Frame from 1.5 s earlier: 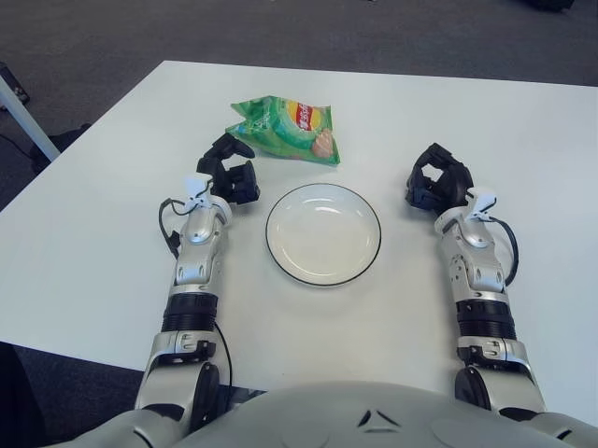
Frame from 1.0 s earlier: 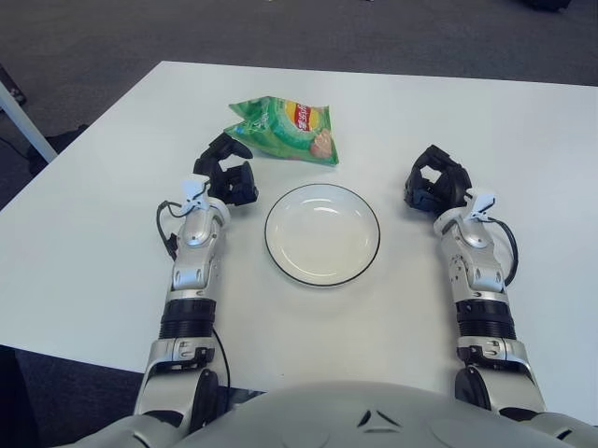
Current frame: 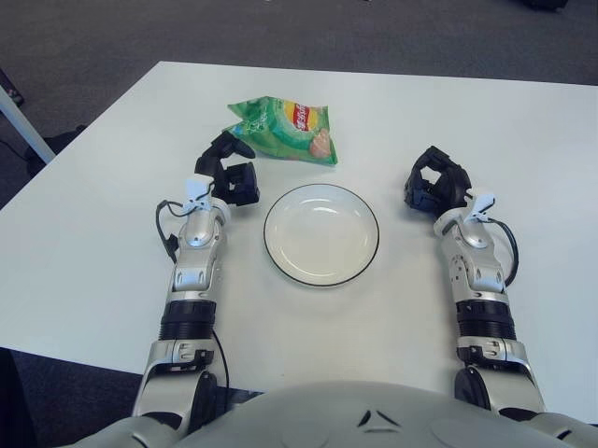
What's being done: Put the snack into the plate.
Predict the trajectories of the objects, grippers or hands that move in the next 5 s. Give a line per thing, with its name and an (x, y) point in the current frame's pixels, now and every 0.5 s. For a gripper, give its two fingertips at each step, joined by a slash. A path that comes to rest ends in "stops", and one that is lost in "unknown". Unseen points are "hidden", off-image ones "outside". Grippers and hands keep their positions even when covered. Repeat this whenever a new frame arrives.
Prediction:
left gripper: (250, 164)/(254, 157) (252, 170)/(253, 159) (254, 176)/(251, 162) (256, 182)/(249, 164) (258, 169)/(251, 149) (259, 156)/(252, 134) (262, 144)/(254, 120) (266, 140)/(261, 99) (270, 139)/(270, 78) (276, 136)/(279, 71) (288, 139)/(289, 80)

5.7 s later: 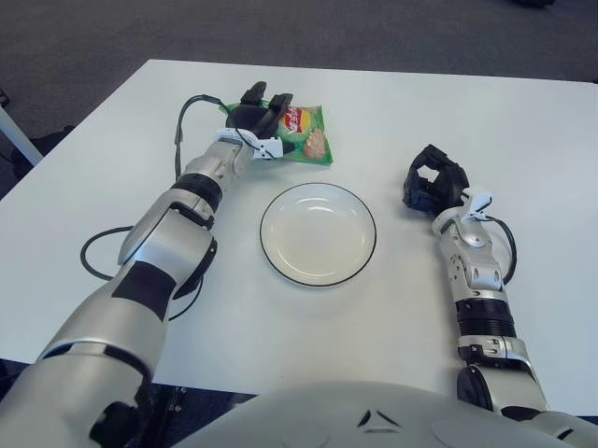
green chip bag: (280, 132) (281, 133) (277, 133) (270, 133) (276, 133) (286, 124) (295, 113) (305, 101) (325, 137) (320, 178) (315, 208)
left gripper: (294, 147)/(291, 95) (295, 149)/(290, 104) (289, 150)/(287, 111) (279, 147)/(282, 112) (275, 146)/(284, 108) (279, 137)/(289, 95) (284, 127)/(295, 81) (290, 116)/(301, 67) (301, 146)/(322, 103) (296, 178)/(323, 145) (293, 205)/(327, 183)

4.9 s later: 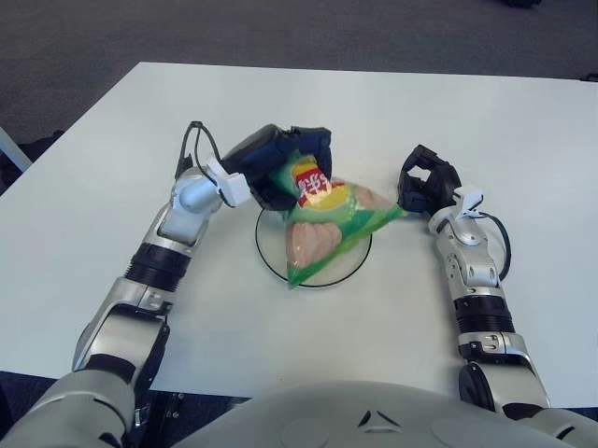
green chip bag: (317, 204) (308, 225) (311, 224) (314, 224) (318, 222) (322, 219) (320, 218) stops
white plate with dark rim: (314, 235) (312, 234) (314, 232) (317, 230) (320, 227) (325, 224) stops
left gripper: (295, 201)/(328, 177) (285, 220)/(321, 203) (287, 226)/(327, 206) (288, 232)/(332, 208) (288, 239)/(340, 208) (283, 247)/(357, 196) (285, 248)/(363, 177) (273, 235)/(351, 156) (257, 218)/(334, 135) (242, 202)/(317, 115) (226, 190)/(280, 126)

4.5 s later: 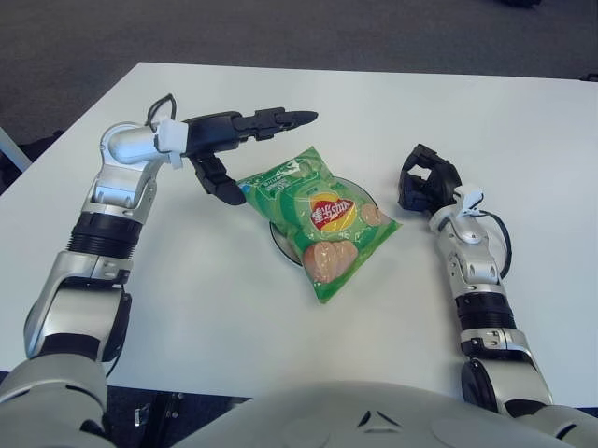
left gripper: (242, 202)/(317, 115) (226, 190)/(280, 126) (211, 179)/(243, 138) (210, 167)/(226, 151) (222, 158)/(220, 160) (226, 158)/(222, 163) (230, 160)/(226, 165) (234, 165)/(231, 167) (236, 171)/(234, 168) stops

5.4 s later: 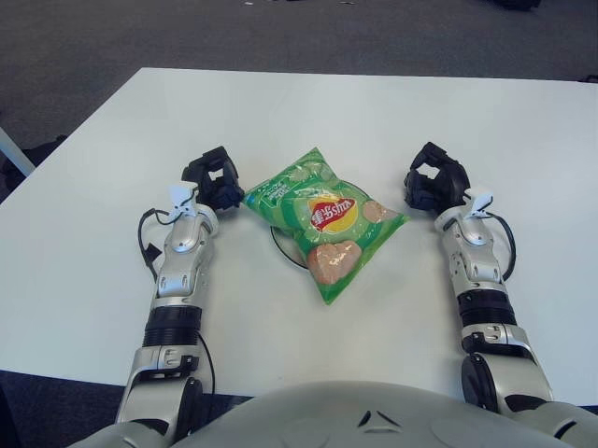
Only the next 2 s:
left gripper: (234, 173)/(232, 169) (226, 175)/(225, 171) stops

